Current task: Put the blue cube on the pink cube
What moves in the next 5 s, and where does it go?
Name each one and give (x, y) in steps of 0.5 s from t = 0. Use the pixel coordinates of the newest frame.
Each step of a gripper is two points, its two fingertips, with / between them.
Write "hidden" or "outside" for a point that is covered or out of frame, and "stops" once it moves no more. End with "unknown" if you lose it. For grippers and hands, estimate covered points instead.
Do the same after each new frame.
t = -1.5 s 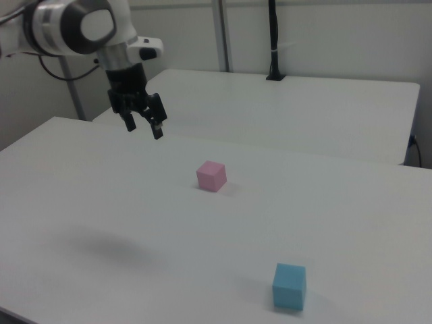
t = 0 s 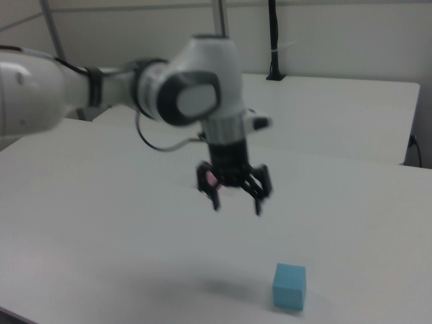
blue cube: (290, 287) (290, 287) (282, 254) (274, 220) (261, 188) (232, 169) (210, 155) (210, 157) stops
gripper: (256, 212)/(218, 208) (301, 260)/(262, 257) (313, 281)/(276, 279) (304, 273)/(280, 270) (270, 177)/(249, 174) (224, 154)/(208, 152) (219, 151)/(204, 150) (218, 156)/(204, 155) (219, 156)/(197, 154) (221, 147)/(196, 145) (176, 135)/(149, 129)

